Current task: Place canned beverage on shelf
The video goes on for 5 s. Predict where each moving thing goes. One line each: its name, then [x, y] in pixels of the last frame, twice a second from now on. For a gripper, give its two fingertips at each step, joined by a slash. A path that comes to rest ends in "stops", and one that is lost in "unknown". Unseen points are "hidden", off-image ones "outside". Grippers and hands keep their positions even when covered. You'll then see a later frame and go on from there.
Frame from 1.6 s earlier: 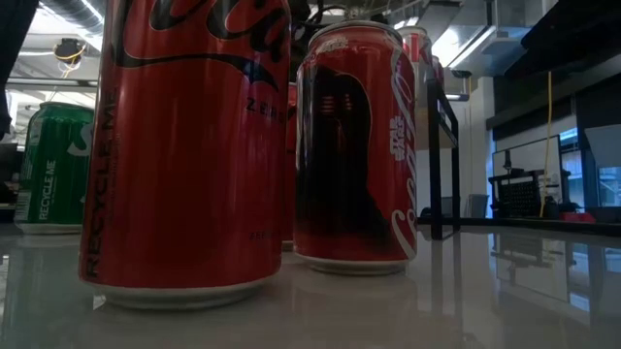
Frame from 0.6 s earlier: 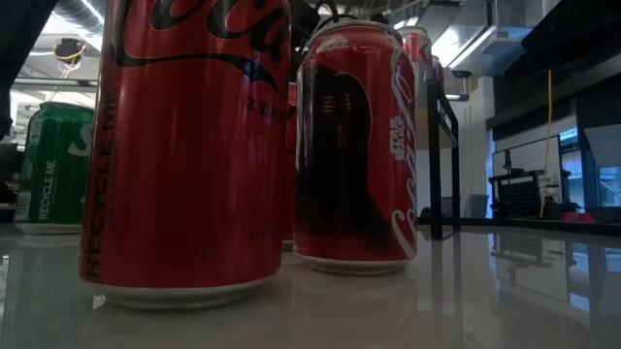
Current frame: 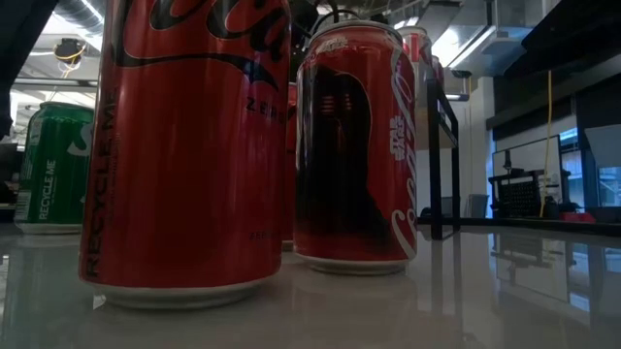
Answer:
left gripper: [252, 73]/[315, 73] [252, 67]/[321, 67] [250, 55]/[327, 54] [242, 36]/[324, 32] [229, 20]/[304, 16] [225, 20]/[303, 17] [229, 38]/[325, 37] [231, 61]/[325, 61] [231, 86]/[335, 86] [231, 104]/[334, 104] [232, 118]/[332, 118]

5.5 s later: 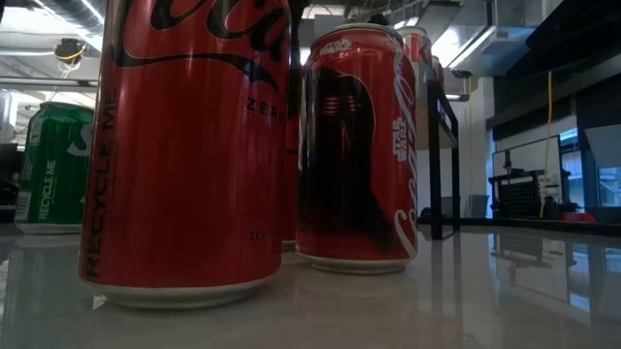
red Coca-Cola can: [283, 167] [283, 166] [283, 165] [294, 135] [302, 115] [301, 122] [295, 143] [290, 164] [289, 170] stops
left gripper: [233, 131]/[330, 131] [241, 141]/[325, 141] [241, 136]/[325, 136] [254, 105]/[334, 105] [263, 86]/[339, 86] [262, 92]/[338, 92] [258, 111]/[333, 111] [253, 130]/[327, 130] [249, 134]/[328, 134] [243, 136]/[334, 136] [238, 131]/[335, 131]

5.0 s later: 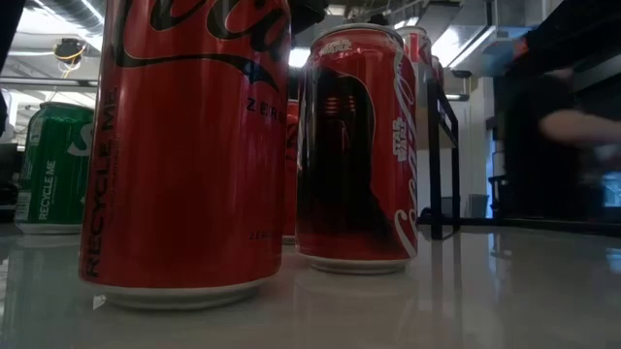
red Coca-Cola can: [287, 173] [287, 173] [287, 173] [287, 173] [287, 173] [287, 173] [287, 173] [287, 173] [287, 172] [289, 143] [298, 92]
left gripper: [238, 131]/[335, 131] [233, 111]/[325, 116] [217, 87]/[309, 88] [201, 73]/[282, 73] [194, 73]/[272, 73] [211, 98]/[273, 98] [243, 124]/[280, 124] [272, 141]/[296, 141] [273, 143]/[298, 145] [276, 113]/[304, 115] [284, 61]/[316, 60]

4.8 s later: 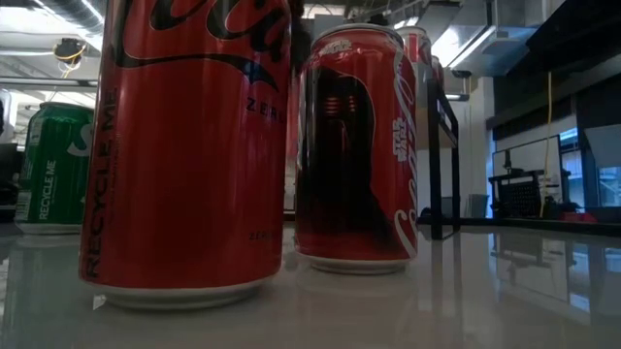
red Coca-Cola can: [292, 101] [308, 80] [324, 59] [321, 81] hidden hidden hidden hidden hidden hidden hidden
left gripper: [279, 70]/[310, 70] [291, 47]/[325, 46] [303, 24]/[340, 21] [300, 55]/[338, 55] [295, 91]/[338, 91] [294, 100]/[340, 100] [294, 100]/[340, 100] [294, 100]/[340, 100] [291, 102]/[344, 100] stops

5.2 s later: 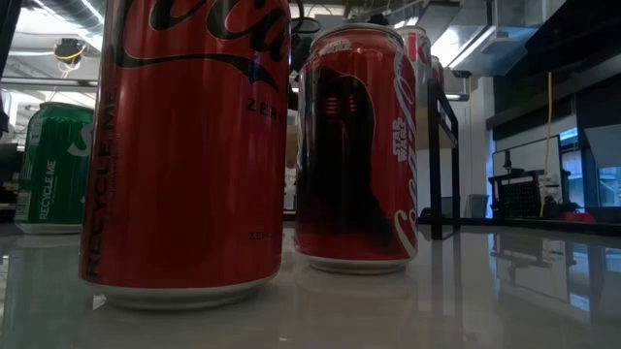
left gripper: [289, 103]/[347, 101] [289, 103]/[347, 101] [290, 102]/[347, 101] [290, 100]/[347, 99] [288, 91]/[347, 87] [275, 58]/[340, 52] [260, 26]/[332, 19] [257, 19]/[331, 13] outside outside outside
right gripper: [506, 77]/[526, 45] [506, 77]/[526, 45] [506, 77]/[526, 45] [506, 77]/[526, 45] [506, 77]/[526, 45] [506, 77]/[526, 45] [506, 74]/[525, 39] [513, 55]/[527, 20] [540, 15]/[543, 0] outside outside

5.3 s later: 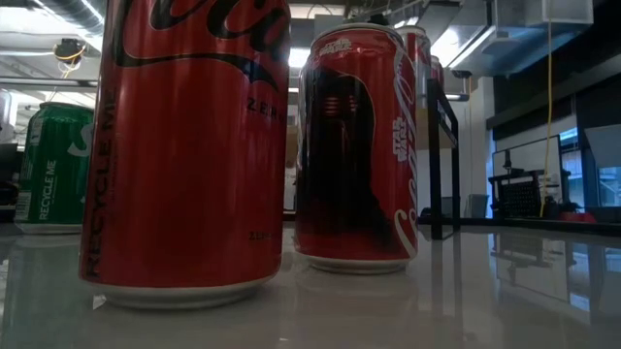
Star Wars Coca-Cola can: [357, 149] [357, 149] [359, 149] [361, 148] [362, 148] [356, 148] [351, 147] [334, 138] [314, 127] [285, 108] [266, 93]
right gripper: outside [327, 24]/[391, 9] [310, 41]/[400, 19] [302, 45]/[407, 34] [301, 31]/[415, 47] [294, 56]/[404, 85] [296, 60]/[391, 81] [290, 66]/[358, 83] [278, 66]/[322, 78] [256, 54]/[283, 61] [241, 44]/[264, 47]

